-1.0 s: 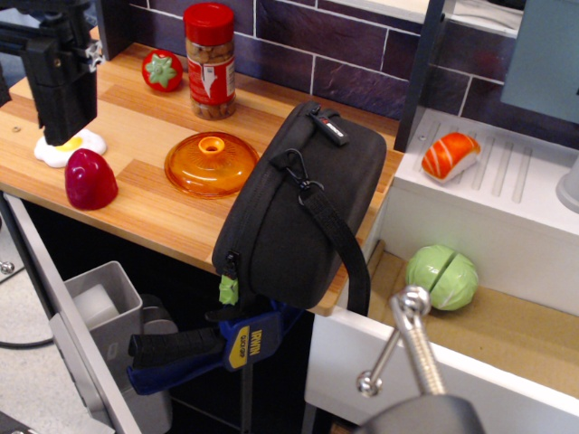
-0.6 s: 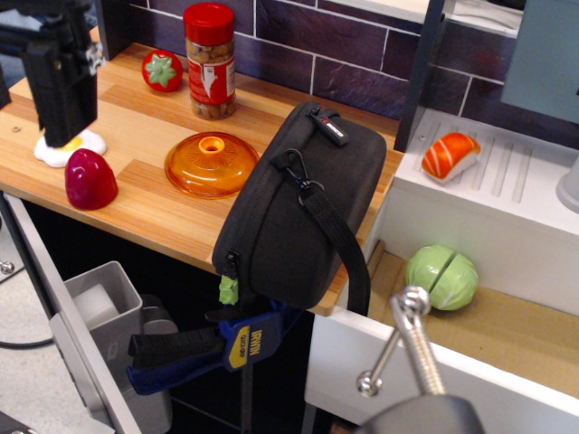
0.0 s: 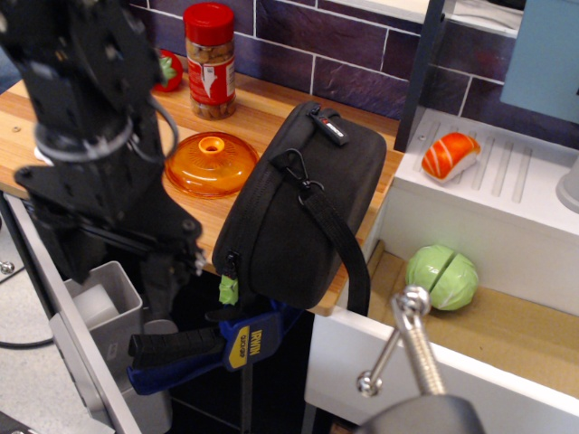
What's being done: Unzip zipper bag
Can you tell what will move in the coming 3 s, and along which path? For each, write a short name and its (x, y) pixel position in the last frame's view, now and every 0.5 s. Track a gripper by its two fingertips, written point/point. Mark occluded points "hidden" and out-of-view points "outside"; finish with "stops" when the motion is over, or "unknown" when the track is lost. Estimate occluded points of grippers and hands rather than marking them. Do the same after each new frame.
green zipper pull: (229, 288) hidden (229, 288) (223, 285) (214, 288) (231, 254) (261, 200)
black robot gripper: (78, 280)/(160, 309) (127, 305)/(204, 335) (170, 284)/(245, 310) (194, 289)/(235, 304) (207, 297)/(221, 303) (219, 253)/(236, 259) (252, 196)/(270, 201)

